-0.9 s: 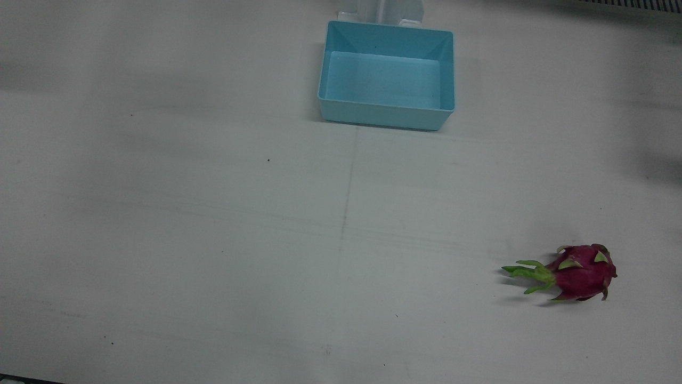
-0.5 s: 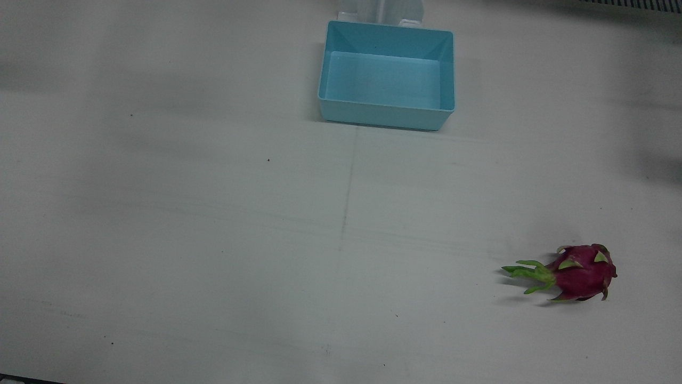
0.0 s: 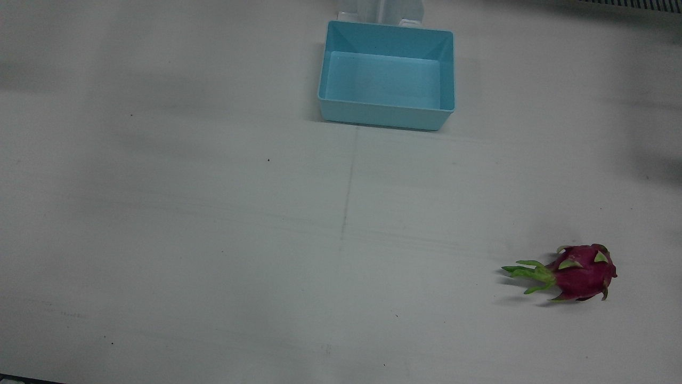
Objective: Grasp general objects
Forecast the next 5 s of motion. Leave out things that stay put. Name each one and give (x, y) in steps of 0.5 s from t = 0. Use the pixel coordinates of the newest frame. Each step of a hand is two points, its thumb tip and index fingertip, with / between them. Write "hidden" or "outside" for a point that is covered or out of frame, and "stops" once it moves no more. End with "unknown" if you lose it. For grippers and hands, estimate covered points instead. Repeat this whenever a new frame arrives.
pink dragon fruit: (570, 273) (570, 273) (570, 273) (570, 273) (570, 273) (569, 272) (569, 272) (571, 267) (572, 263) (571, 249) (539, 212)
white five-fingered robot hand: outside outside outside outside (578, 209)/(560, 279) (577, 214)/(559, 281) (575, 218)/(558, 282) (574, 218)/(559, 280) (573, 219)/(561, 277) (576, 207)/(564, 265) (553, 179)/(532, 225)

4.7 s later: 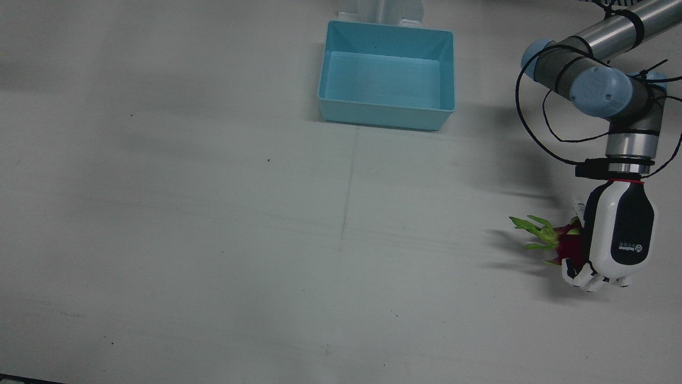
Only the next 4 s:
pink dragon fruit: (570, 243) (518, 190) (466, 136) (422, 98) (392, 81) (362, 64) (350, 58) stops
white five-fingered robot hand: (578, 203)/(565, 260) (536, 163)/(509, 200) (494, 124)/(454, 140) (459, 87)/(409, 89) (431, 53)/(380, 53) (404, 20)/(351, 16) (443, 51)/(400, 74) (530, 127)/(503, 198) (617, 203)/(606, 322)

